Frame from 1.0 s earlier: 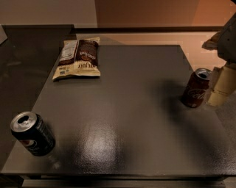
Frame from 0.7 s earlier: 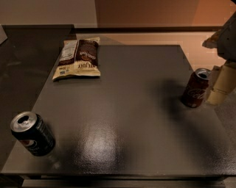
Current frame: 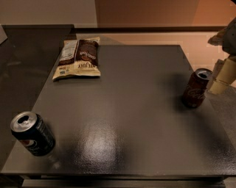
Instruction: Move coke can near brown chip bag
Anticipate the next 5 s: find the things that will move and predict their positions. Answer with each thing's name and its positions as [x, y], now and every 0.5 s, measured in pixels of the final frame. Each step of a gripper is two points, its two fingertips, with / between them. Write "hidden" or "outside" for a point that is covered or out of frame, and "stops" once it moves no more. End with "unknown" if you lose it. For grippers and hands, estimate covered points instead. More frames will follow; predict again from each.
red coke can: [198, 88] [198, 88] [198, 88] [198, 88] [198, 88] [198, 88] [198, 88] [196, 87] [192, 84] [178, 74] [164, 64]
robot gripper: [208, 95]/[208, 42] [210, 91]/[212, 43] [213, 93]/[213, 48] [211, 98]/[212, 54] [208, 102]/[210, 59] [204, 102]/[204, 63] [198, 100]/[197, 66] [191, 92]/[196, 71] [187, 88]/[192, 68] [174, 78]/[179, 59] [158, 66]/[164, 49]

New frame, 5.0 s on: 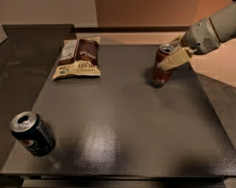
red coke can: [164, 64] [150, 60] [138, 59] [129, 61] [125, 62] [121, 60] [117, 58] [112, 57] [109, 56] stops
robot gripper: [158, 66]/[164, 49] [143, 62]/[150, 46] [131, 60]/[138, 45] [122, 61]/[129, 47] [118, 62]/[125, 48] [114, 60]/[121, 47] [109, 59]/[116, 45] [105, 58]/[112, 44] [102, 57]/[109, 43] stops

